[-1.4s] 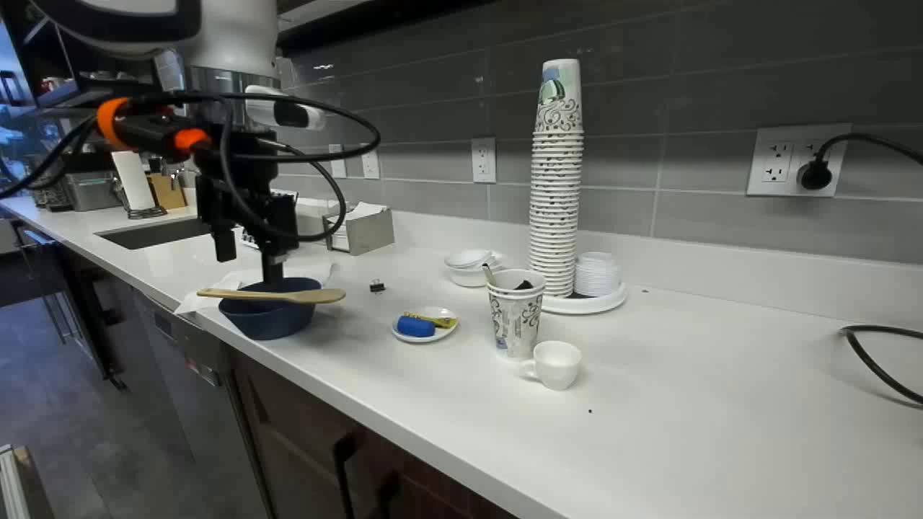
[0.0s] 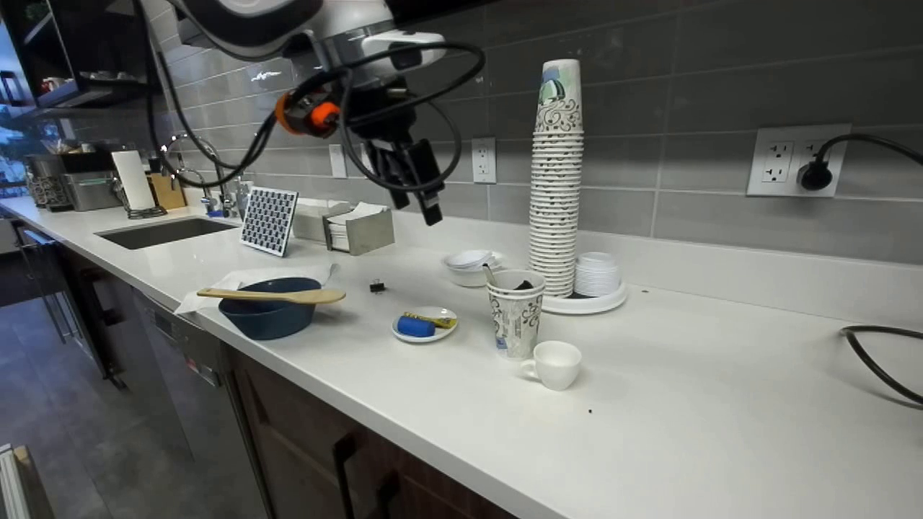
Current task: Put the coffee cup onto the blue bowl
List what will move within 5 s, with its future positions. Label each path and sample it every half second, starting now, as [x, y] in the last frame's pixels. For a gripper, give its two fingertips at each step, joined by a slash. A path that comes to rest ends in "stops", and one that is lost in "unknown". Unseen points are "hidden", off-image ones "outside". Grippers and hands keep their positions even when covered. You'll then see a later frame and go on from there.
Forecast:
patterned paper coffee cup: [515, 313] [515, 313] [515, 313] [515, 313] [515, 313] [498, 289] [481, 266] [417, 244] [344, 235] [291, 236] [266, 239]
gripper: [432, 223]/[403, 209] [456, 228]/[429, 213] [500, 274]/[488, 248] [520, 300]/[511, 271] [530, 318]/[523, 297] [512, 324]/[511, 318] [499, 290]/[498, 288] [428, 235]/[427, 234] [333, 239]/[332, 237] [281, 233]/[279, 233] [282, 235]/[280, 234]

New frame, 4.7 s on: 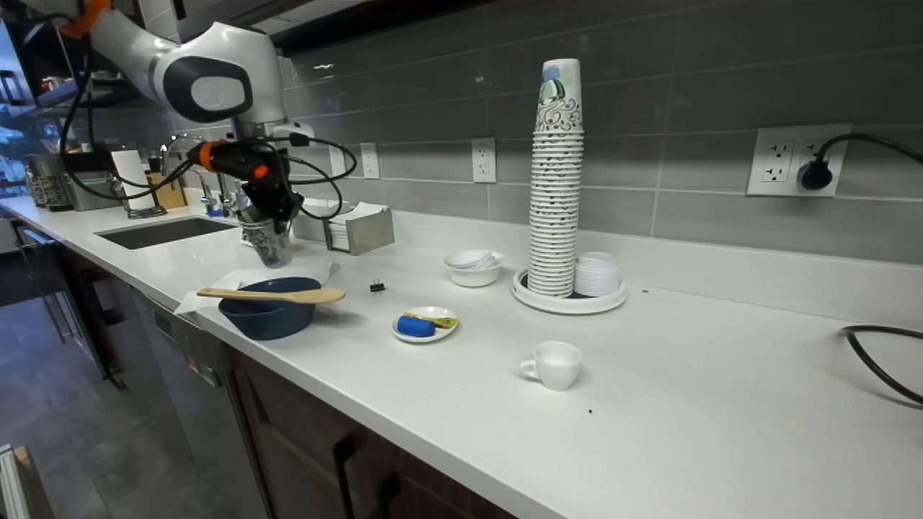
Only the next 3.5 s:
patterned paper coffee cup: [267, 236] [265, 236] [267, 236] [271, 248] [268, 258] [266, 268] [270, 278] [271, 281]
gripper: [281, 234]/[279, 233] [275, 239]/[273, 239] [287, 226]/[285, 225] [285, 243]/[283, 242] [282, 253]/[280, 252] [283, 263]/[280, 262] [287, 269]/[285, 269] [290, 275]/[283, 273]

